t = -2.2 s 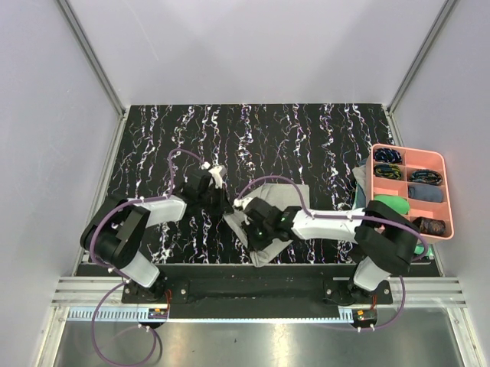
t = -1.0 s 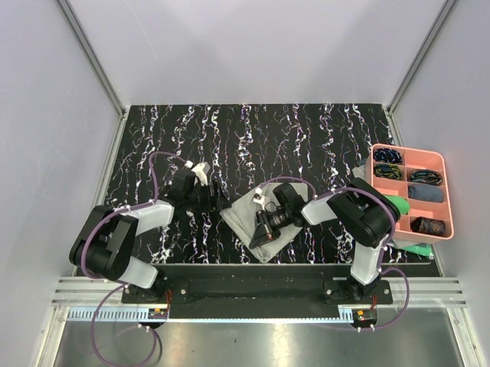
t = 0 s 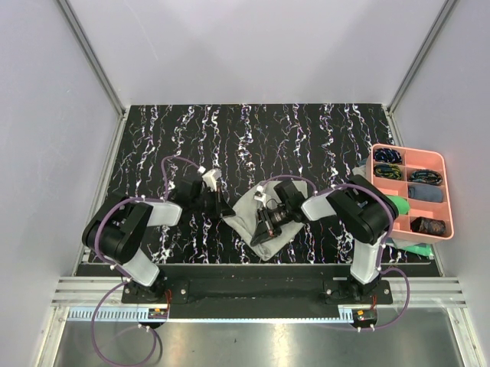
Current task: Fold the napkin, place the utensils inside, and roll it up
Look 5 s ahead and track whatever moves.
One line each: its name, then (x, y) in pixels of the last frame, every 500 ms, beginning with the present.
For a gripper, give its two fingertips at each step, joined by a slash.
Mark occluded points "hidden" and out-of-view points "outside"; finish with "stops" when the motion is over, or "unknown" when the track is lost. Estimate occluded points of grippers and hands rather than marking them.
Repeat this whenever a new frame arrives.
robot's left gripper: (234, 213)/(234, 213) (234, 214)/(234, 214) (234, 214)/(234, 214) (233, 215)/(234, 215) (222, 211)/(235, 209) (210, 219)/(225, 216) (223, 227)/(235, 226) (229, 229)/(235, 229) (232, 228)/(232, 228) stops
robot's right gripper: (252, 244)/(252, 244) (243, 228)/(251, 223) (237, 240)/(244, 230) (240, 239)/(247, 229) (245, 234)/(245, 234) (247, 242)/(247, 242) (248, 243)/(248, 243) (248, 243)/(248, 243) (247, 238)/(251, 237) (235, 241)/(243, 231) (243, 246)/(251, 235)

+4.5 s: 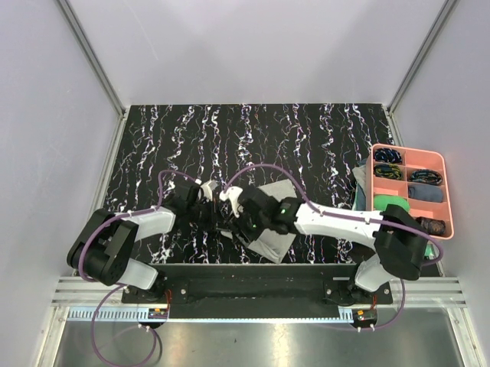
robot's left gripper: (230, 228)/(230, 228) (229, 229)/(230, 229) (229, 228)/(230, 228) (216, 218)/(231, 215) (213, 225)/(228, 223) (220, 227)/(231, 225) (230, 228)/(230, 228) (230, 227)/(230, 227) (228, 227)/(228, 227) stops
robot's right gripper: (235, 241)/(243, 231) (243, 246)/(251, 235) (243, 243)/(247, 237) (240, 244)/(241, 243) (245, 247)/(246, 246) (245, 245)/(246, 245) (244, 245)/(246, 245) (248, 227)/(258, 221) (246, 245)/(257, 232) (250, 249)/(257, 240) (248, 247)/(254, 241)

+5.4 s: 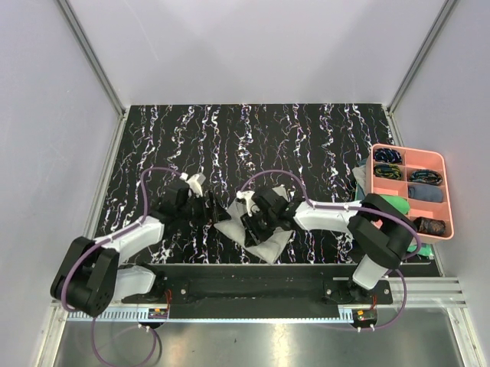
robot's left gripper: (215, 219)/(230, 217) (215, 216)/(229, 216) (225, 216)/(233, 216) (232, 217)/(232, 217) (229, 220)/(230, 220) (228, 221)/(229, 221) (221, 219)/(231, 218) (211, 215)/(226, 213) (221, 216)/(232, 216) (232, 221)/(232, 221) (235, 218)/(235, 218)
robot's right gripper: (247, 245)/(251, 241) (250, 243)/(252, 242) (251, 243)/(251, 243) (250, 237)/(257, 236) (235, 236)/(246, 224) (239, 244)/(247, 231) (241, 242)/(244, 238) (242, 246)/(244, 243) (245, 243)/(247, 242) (246, 241)/(249, 241) (237, 232)/(246, 223)

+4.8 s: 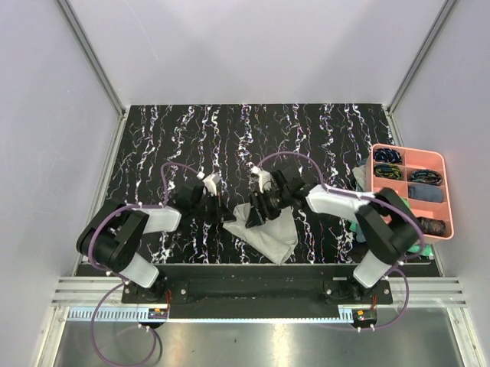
grey cloth napkin: (267, 231) (266, 230) (265, 228) (265, 228) (261, 231) (256, 234) stops
robot's left gripper: (235, 218)/(235, 218) (235, 218)/(235, 218) (235, 218)/(235, 218) (235, 218)/(235, 218) (235, 219)/(235, 219) (211, 214)/(225, 211) (213, 221)/(224, 219) (218, 222)/(226, 220) (222, 225)/(222, 225) (225, 222)/(225, 222) (225, 222)/(226, 222)
robot's right gripper: (246, 227)/(254, 222) (241, 242)/(250, 229) (242, 240)/(251, 228) (245, 240)/(253, 226) (246, 236)/(252, 226) (238, 239)/(241, 235) (237, 241)/(240, 239) (237, 241)/(240, 239) (238, 239)/(243, 235) (240, 240)/(248, 226) (248, 242)/(252, 236)

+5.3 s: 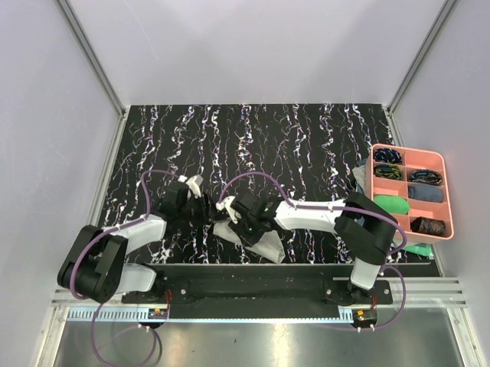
robot's right gripper: (245, 243)/(248, 240) (245, 242)/(246, 241) (244, 243)/(246, 242) (245, 240)/(253, 235) (236, 242)/(245, 226) (239, 242)/(247, 227) (241, 241)/(244, 236) (239, 243)/(241, 240) (240, 243)/(242, 242) (239, 241)/(245, 237) (231, 236)/(241, 222)

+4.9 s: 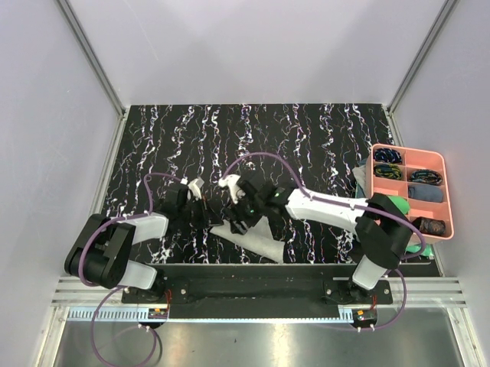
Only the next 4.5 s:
robot's right gripper: (233, 231)/(243, 220) (236, 243)/(245, 229) (238, 242)/(240, 238) (238, 244)/(240, 241) (240, 243)/(241, 242) (238, 242)/(242, 240) (230, 232)/(240, 220) (236, 244)/(244, 230) (236, 247)/(244, 233) (237, 238)/(241, 232)

